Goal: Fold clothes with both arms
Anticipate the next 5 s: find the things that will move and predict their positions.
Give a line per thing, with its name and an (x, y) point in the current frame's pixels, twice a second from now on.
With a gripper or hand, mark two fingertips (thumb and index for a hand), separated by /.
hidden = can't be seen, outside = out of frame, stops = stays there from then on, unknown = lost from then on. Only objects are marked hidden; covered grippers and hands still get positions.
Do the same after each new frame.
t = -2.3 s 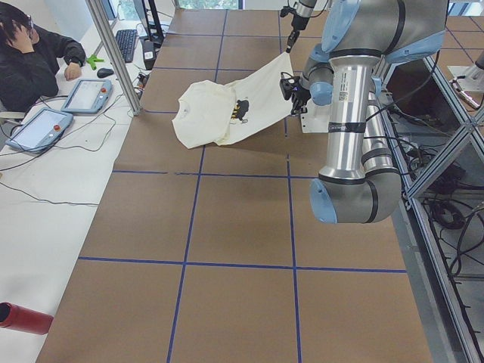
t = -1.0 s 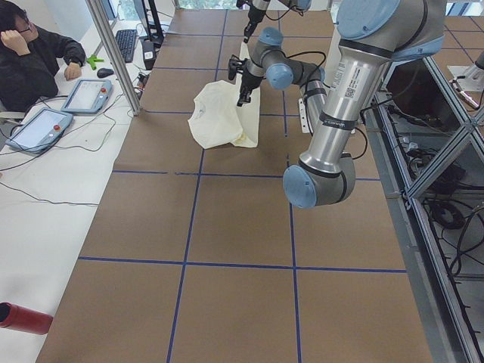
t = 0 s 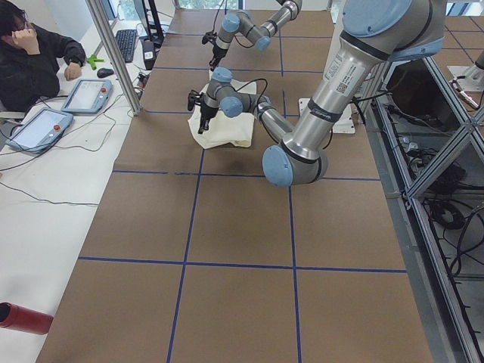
cream T-shirt: (224, 113) (223, 113) (223, 113) (222, 113) (222, 113) (222, 113) (220, 117) (210, 128) (200, 140) (197, 141) (194, 143)
robot's left gripper: (200, 132)/(200, 132) (198, 139)/(198, 139) (203, 137)/(205, 128) (231, 143)/(234, 128) (244, 143)/(244, 135) (247, 144)/(247, 137) (246, 143)/(246, 143) (214, 157)/(214, 157) (161, 161)/(161, 161) (147, 161)/(149, 157) (153, 159)/(161, 145)
robot's right gripper: (212, 70)/(212, 70) (210, 76)/(210, 76) (207, 76)/(211, 71) (207, 75)/(212, 66) (207, 74)/(212, 66) (207, 74)/(212, 66) (207, 74)/(212, 66) (207, 74)/(211, 65) (207, 72)/(212, 64) (208, 73)/(213, 65) (206, 86)/(213, 80)

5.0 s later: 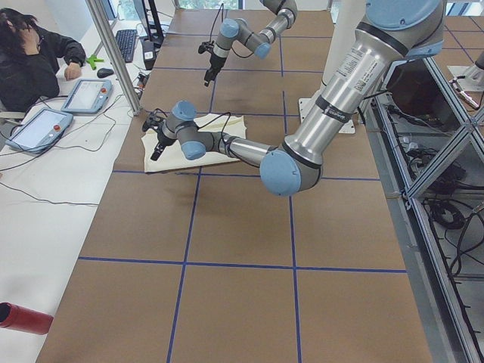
cream T-shirt: (194, 143) (194, 143) (194, 143) (194, 143) (194, 143) (194, 143) (194, 143) (201, 136) (217, 119) (222, 113) (224, 112)
robot's left gripper: (153, 159)/(161, 145) (156, 156)/(165, 141) (157, 156)/(166, 141) (157, 156)/(166, 142) (158, 157)/(166, 142) (158, 157)/(166, 142) (158, 157)/(166, 142) (159, 155)/(168, 141) (160, 154)/(168, 139) (163, 154)/(172, 139) (164, 153)/(173, 138)
robot's right gripper: (206, 86)/(212, 80) (203, 104)/(208, 100) (204, 113)/(209, 108) (206, 115)/(211, 110) (207, 116)/(212, 111) (209, 118)/(213, 113) (211, 116)/(212, 116) (216, 110)/(216, 109) (235, 91)/(235, 90) (245, 87)/(246, 85) (255, 89)/(255, 81)

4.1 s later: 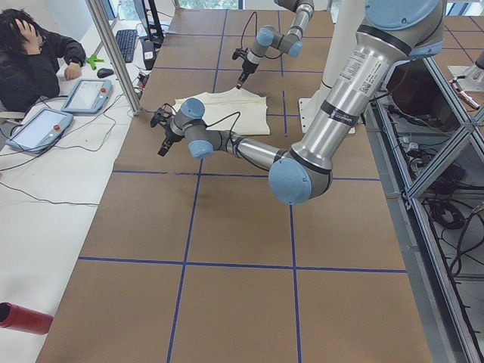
human hand on the left: (25, 32)/(16, 20) (25, 32)/(16, 20) (26, 32)/(16, 20) (26, 32)/(17, 20) (26, 32)/(17, 20) (26, 32)/(18, 20) (26, 32)/(19, 20) (26, 32)/(19, 20) (27, 32)/(19, 21) (29, 31)/(22, 25) (30, 30)/(24, 29)
robot's right gripper: (239, 88)/(239, 87) (246, 87)/(248, 84) (260, 91)/(258, 82) (270, 95)/(265, 84) (270, 96)/(267, 90) (270, 97)/(268, 92) (269, 95)/(269, 95) (266, 94)/(266, 93) (267, 89)/(267, 88) (270, 90)/(269, 83) (256, 87)/(255, 77)

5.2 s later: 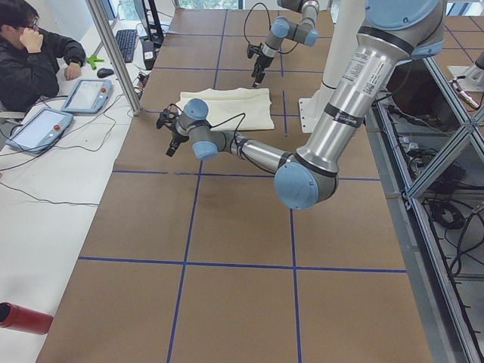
human hand on the left: (31, 30)/(24, 30) (39, 30)/(39, 33) (48, 31)/(54, 35) (44, 39)/(51, 44) (40, 47)/(47, 53) (36, 54)/(43, 60) (36, 53)/(43, 56) (40, 60)/(47, 64) (44, 66)/(51, 71) (43, 68)/(49, 73) (33, 62)/(39, 67)
human hand on the right: (66, 74)/(70, 79) (66, 74)/(70, 78) (66, 73)/(70, 78) (68, 71)/(72, 76) (69, 68)/(75, 73) (71, 66)/(77, 71) (71, 66)/(77, 71) (68, 65)/(75, 70) (65, 65)/(72, 69) (60, 61)/(66, 66) (50, 54)/(55, 59)
robot's left gripper: (169, 154)/(177, 139) (170, 154)/(178, 139) (170, 155)/(179, 139) (171, 154)/(180, 139) (173, 152)/(181, 137) (195, 141)/(200, 124) (236, 132)/(235, 113) (257, 126)/(253, 116) (263, 129)/(259, 119) (268, 130)/(263, 119) (272, 129)/(267, 119)
robot's right gripper: (249, 88)/(248, 78) (242, 93)/(241, 82) (242, 96)/(242, 85) (242, 94)/(240, 82) (238, 85)/(236, 73) (240, 76)/(239, 67) (241, 68)/(243, 65) (239, 64)/(243, 63) stops

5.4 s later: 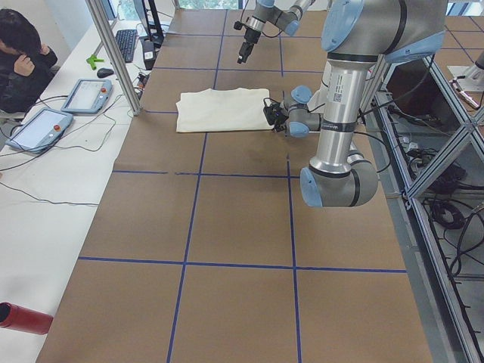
human hand on the right: (42, 48)/(45, 52) (43, 61)/(48, 65) (44, 70)/(49, 75) (42, 73)/(47, 76) (39, 75)/(45, 78) (42, 77)/(42, 83) (45, 80)/(39, 89) stops
robot's left gripper: (272, 130)/(268, 119) (272, 130)/(268, 119) (272, 130)/(268, 120) (270, 126)/(269, 124) (270, 123)/(270, 123) (270, 122)/(269, 121) stops
robot's right gripper: (238, 64)/(243, 63) (238, 64)/(243, 63) (238, 64)/(243, 63) (238, 64)/(243, 63) (239, 69)/(245, 68) (247, 82)/(255, 80) (257, 91)/(266, 87) (260, 95)/(268, 91) (260, 97)/(269, 93) stops

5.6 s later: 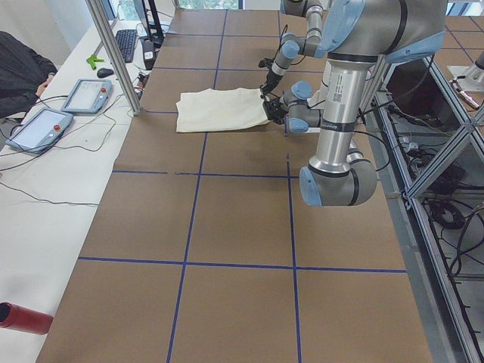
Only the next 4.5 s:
cream T-shirt: (223, 110) (227, 109) (233, 109) (241, 110) (249, 110) (246, 111) (244, 112) (242, 113) stops
robot's left gripper: (269, 119)/(269, 118) (271, 111)/(271, 111) (281, 89)/(281, 88) (283, 87)/(283, 86) (264, 92)/(264, 91) (247, 97)/(247, 96) (234, 104)/(234, 104) (226, 108)/(226, 108) (224, 114)/(224, 114) (225, 115)/(224, 114)
robot's right gripper: (261, 98)/(262, 98) (262, 92)/(262, 92) (277, 74)/(277, 74) (278, 71)/(278, 71) (259, 76)/(260, 76) (244, 81)/(245, 81) (236, 84)/(237, 84) (229, 91)/(229, 91) (226, 94)/(226, 94) (224, 96)/(226, 95)

